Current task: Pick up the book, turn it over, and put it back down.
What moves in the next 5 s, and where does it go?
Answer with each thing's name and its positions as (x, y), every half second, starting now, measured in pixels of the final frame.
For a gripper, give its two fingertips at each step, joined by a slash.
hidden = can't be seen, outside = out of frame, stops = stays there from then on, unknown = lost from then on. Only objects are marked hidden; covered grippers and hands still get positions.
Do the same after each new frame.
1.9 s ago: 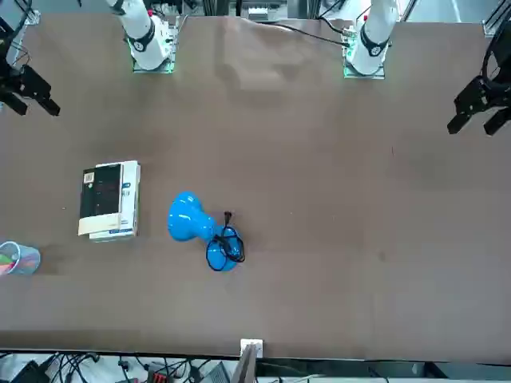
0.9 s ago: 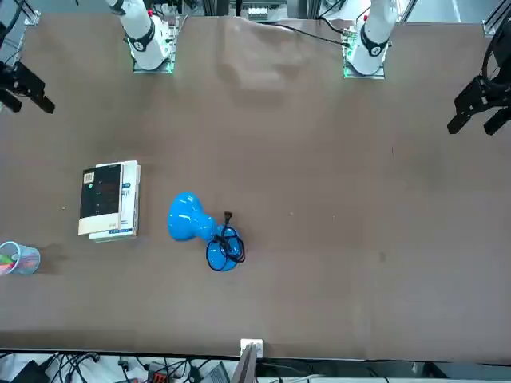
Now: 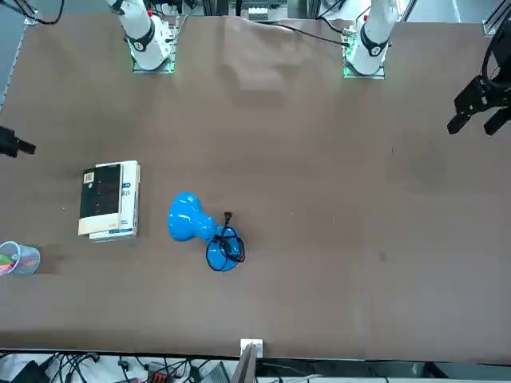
left gripper: (34, 150)/(16, 154) (48, 173)/(41, 181) (61, 188)/(60, 195) (76, 195)/(75, 199) (79, 196)/(78, 200) (82, 198)/(81, 202) (83, 199)/(82, 204) (84, 199)/(83, 203) stops

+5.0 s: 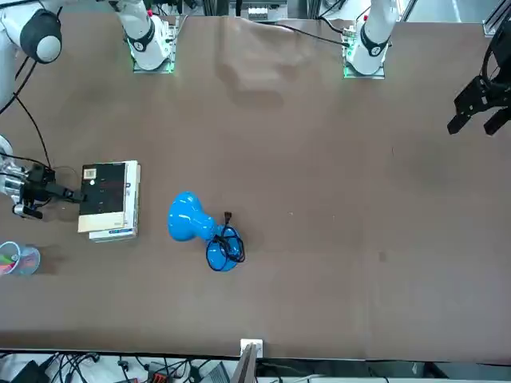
black book with cream band: (102, 197) (79, 194) (56, 191) (41, 186) (48, 186) (69, 191) (89, 196) (95, 197) (96, 195) (100, 195) (100, 198)
left gripper: (86, 196)/(85, 200) (61, 191)/(59, 194) (39, 189)/(38, 192) (31, 187)/(30, 190) (45, 186)/(42, 188) (70, 188)/(67, 189) (93, 194)/(91, 192) (101, 196)/(99, 194) (104, 195)/(102, 191) (109, 194)/(107, 191) (110, 197)/(109, 194)

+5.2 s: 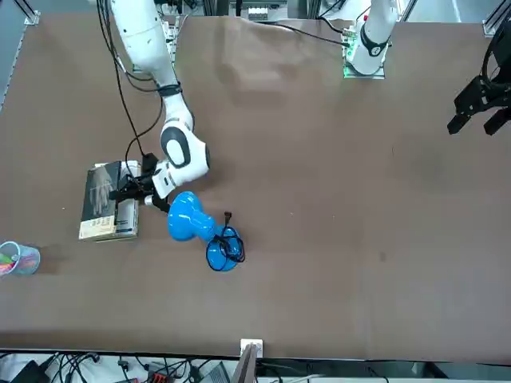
black book with cream band: (100, 200) (102, 200) (105, 200) (107, 199) stops
left gripper: (110, 199)/(109, 195) (113, 198)/(111, 195) (116, 197)/(114, 194) (118, 196)/(116, 192) (120, 196)/(118, 193) (120, 196)/(118, 193) (119, 196)/(117, 193) (121, 197)/(116, 192) (125, 199)/(116, 191) (132, 199)/(115, 188) (129, 201)/(113, 190)

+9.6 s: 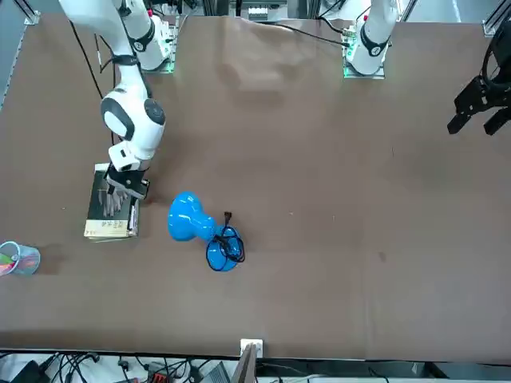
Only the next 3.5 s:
left gripper: (133, 203)/(109, 194) (137, 196)/(111, 188) (125, 180)/(98, 175) (114, 164)/(85, 161) (98, 144)/(68, 142) (79, 124)/(46, 124) (61, 102)/(27, 102) (67, 102)/(34, 103)

